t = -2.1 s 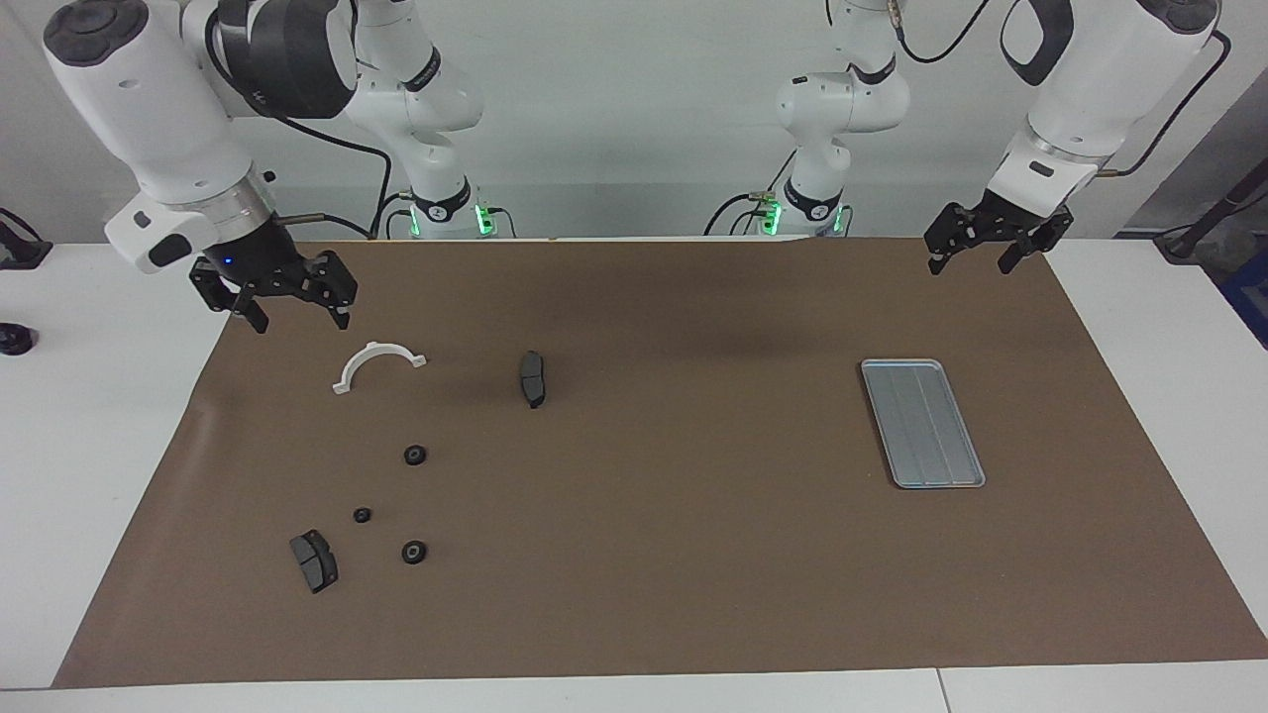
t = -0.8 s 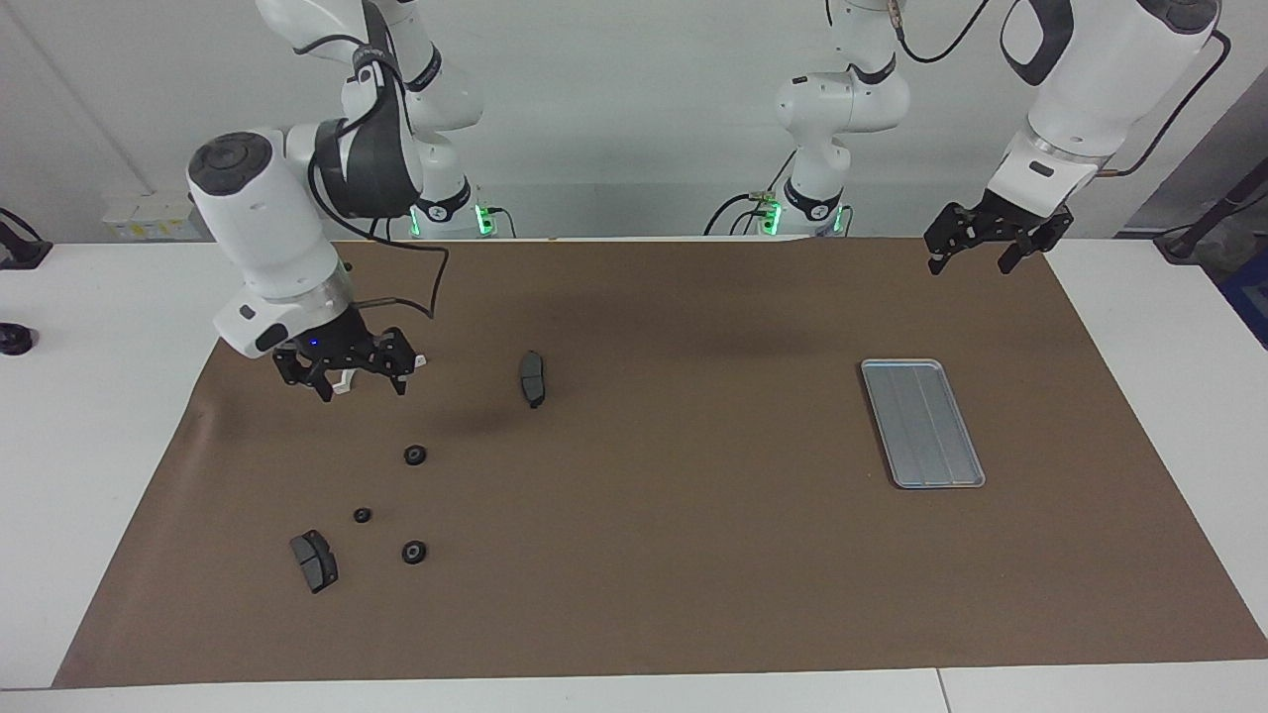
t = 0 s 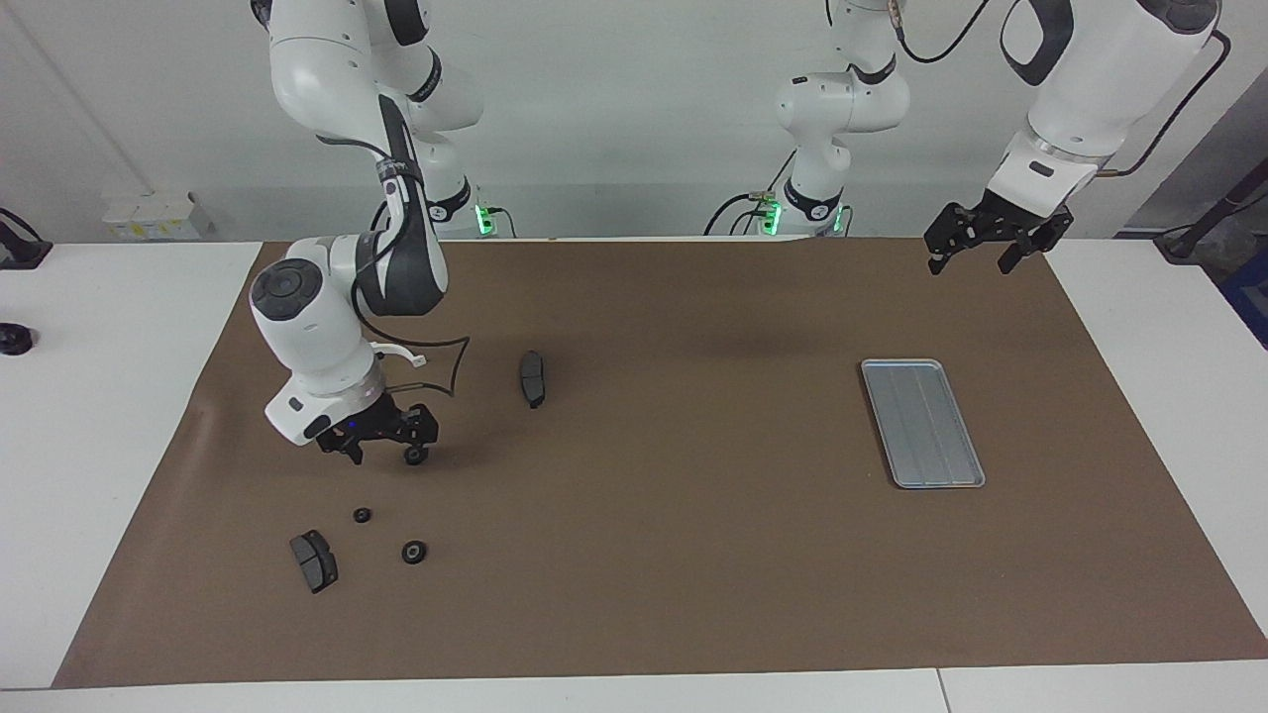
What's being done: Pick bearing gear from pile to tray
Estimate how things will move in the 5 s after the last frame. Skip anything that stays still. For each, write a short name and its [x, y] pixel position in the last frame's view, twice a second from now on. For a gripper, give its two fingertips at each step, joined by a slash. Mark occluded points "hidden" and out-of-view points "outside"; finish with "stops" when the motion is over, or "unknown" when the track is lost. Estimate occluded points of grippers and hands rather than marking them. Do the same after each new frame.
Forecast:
black bearing gear: [414, 456] [414, 456] [414, 456] [414, 456] [426, 459] [537, 448] [626, 430] [719, 405] [760, 404] stops
robot's left gripper: [940, 268]/[1004, 266] [940, 268]/[1004, 266] [940, 268]/[1004, 266] [940, 268]/[1004, 266] [940, 268]/[1004, 266] [940, 268]/[1004, 266] [940, 268]/[1004, 266] [940, 268]/[1004, 266] [940, 269]/[1005, 267] [925, 311]/[986, 306] [813, 398]/[862, 379]
robot's right gripper: [372, 459]/[431, 455] [385, 455]/[437, 452] [391, 455]/[429, 453] [400, 455]/[422, 453] [409, 460]/[431, 459] [514, 456]/[536, 450] [643, 428]/[664, 420] [732, 411]/[750, 402] [741, 396]/[777, 382] [686, 428]/[736, 416] [518, 494]/[574, 490]

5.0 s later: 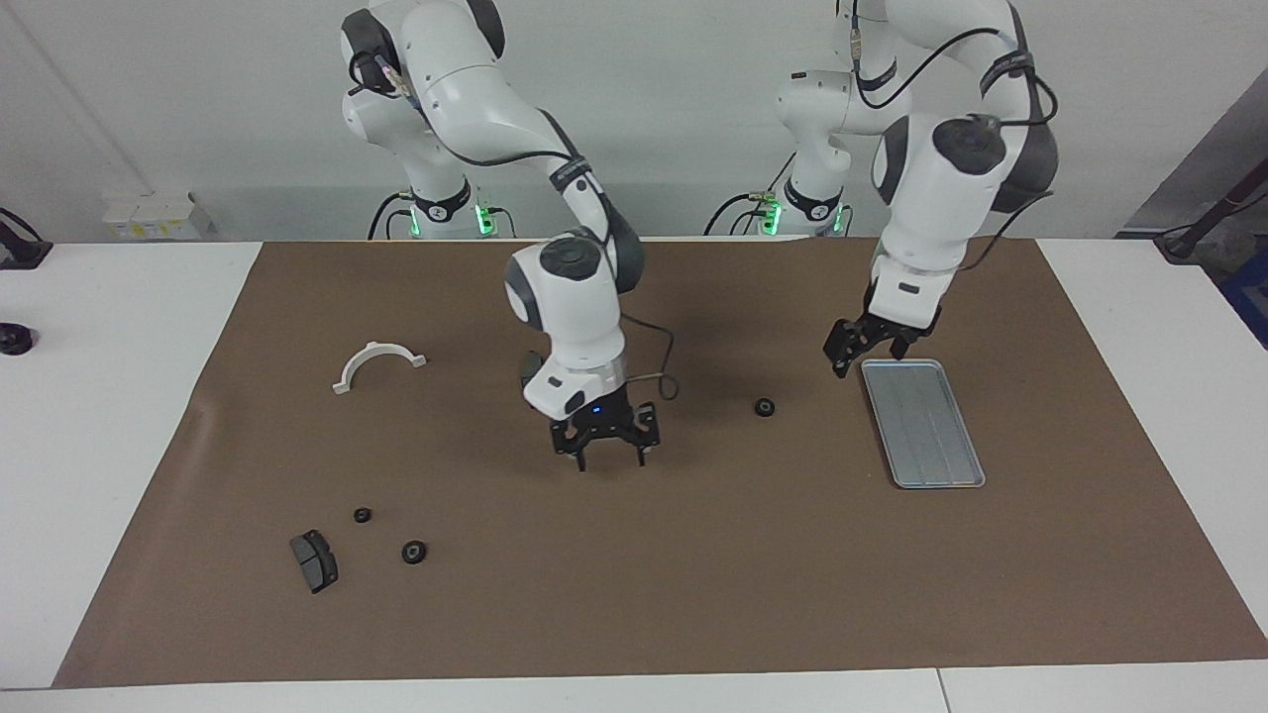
black bearing gear: [763, 408] [763, 408] [763, 408] [762, 408] [766, 405] [796, 398] [892, 377] [908, 378] [899, 384] stops
black bearing gear: [414, 553] [414, 553] [414, 553] [413, 552] [408, 551] [406, 551] [484, 535] [618, 490] [716, 440] [760, 412] [758, 419]
robot's left gripper: [816, 396]/[865, 377] [763, 428]/[800, 405] [762, 419]/[785, 404] [755, 416]/[778, 400] [753, 415]/[770, 404] [777, 408]/[791, 399] [908, 379]/[923, 370] [899, 381]/[913, 373] [897, 391]/[923, 377] [925, 396]/[968, 375] [866, 403]/[913, 384]
robot's right gripper: [525, 491]/[581, 487] [347, 550]/[407, 552] [367, 566]/[418, 568] [384, 562]/[424, 563] [389, 550]/[419, 551] [392, 549]/[414, 550] [452, 542]/[475, 540] [613, 494]/[634, 486] [728, 442]/[744, 431] [750, 419]/[774, 404] [712, 444]/[740, 430]

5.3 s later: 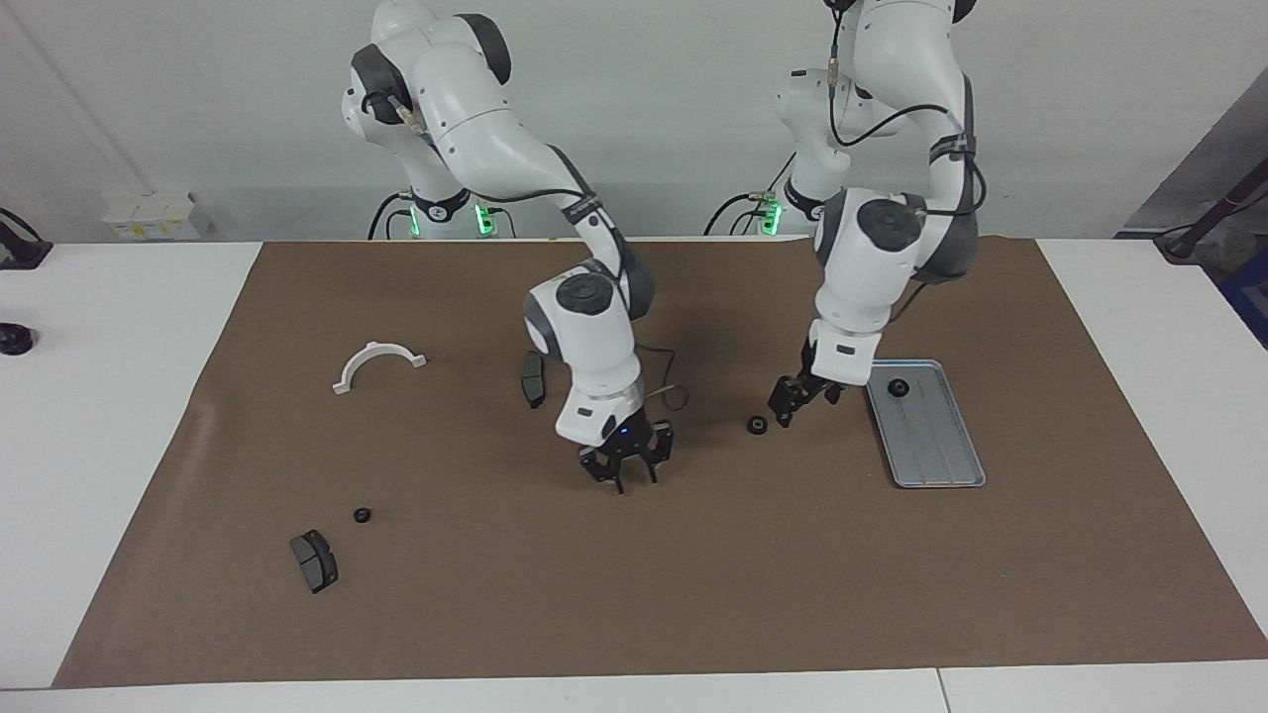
black bearing gear: [757, 424] [757, 424] [757, 424] [799, 419] [853, 411] [937, 392] [935, 396] stops
small black bearing gear: [363, 515] [363, 515] [363, 515] [363, 515] [363, 515] [363, 515] [363, 515] [399, 516] [533, 510] [637, 484] [733, 437]
robot's left gripper: [792, 423]/[835, 401] [725, 433]/[762, 409] [740, 433]/[765, 417] [757, 433]/[771, 424] [895, 404]/[909, 394] [938, 395]/[952, 387] [926, 398]/[940, 391] [937, 408]/[978, 388] [925, 402]/[972, 384] [911, 374]/[964, 358] [903, 368]/[955, 351]
robot's right gripper: [624, 489]/[654, 479] [420, 540]/[456, 533] [322, 539]/[359, 534] [316, 536]/[352, 531] [332, 531]/[366, 526] [344, 523]/[372, 519] [357, 522]/[373, 520] [381, 523]/[397, 520] [527, 526]/[542, 519] [684, 473]/[698, 465] [752, 440]/[766, 432]

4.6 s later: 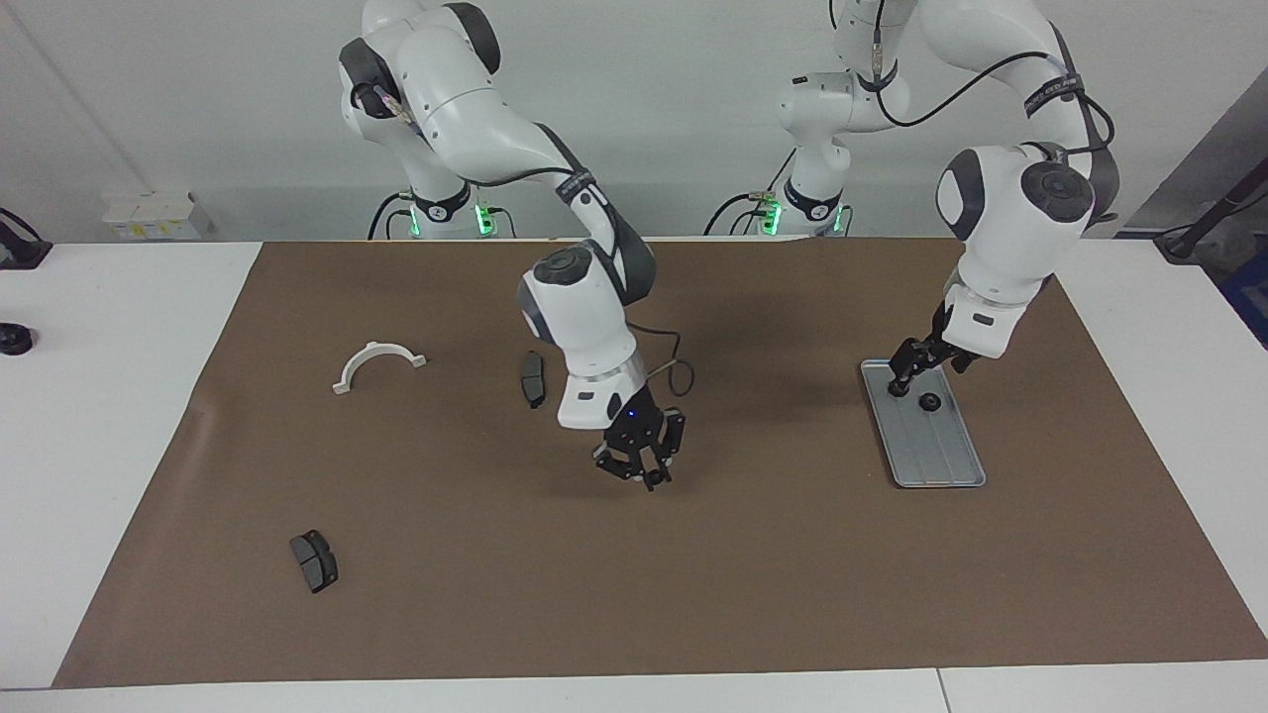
small black bearing gear: [654, 477] [753, 427] [790, 444] [795, 448] [795, 448] [795, 446] [826, 441] [866, 434] [906, 428] stops
robot's left gripper: [910, 371]/[963, 355] [899, 370]/[951, 353] [884, 402]/[932, 383] [829, 442]/[872, 421] [790, 455]/[822, 440] [783, 449]/[806, 437] [797, 447]/[808, 442] [906, 419]/[918, 414] [926, 422]/[938, 418] [903, 429]/[937, 420] [898, 378]/[956, 376]
robot's right gripper: [703, 464]/[716, 457] [759, 434]/[775, 425] [737, 441]/[760, 430] [634, 435]/[662, 426] [511, 421]/[541, 416] [411, 354]/[442, 353] [375, 309]/[408, 306] [332, 299]/[404, 289] [348, 305]/[420, 295] [359, 306]/[428, 296] [329, 310]/[397, 304]

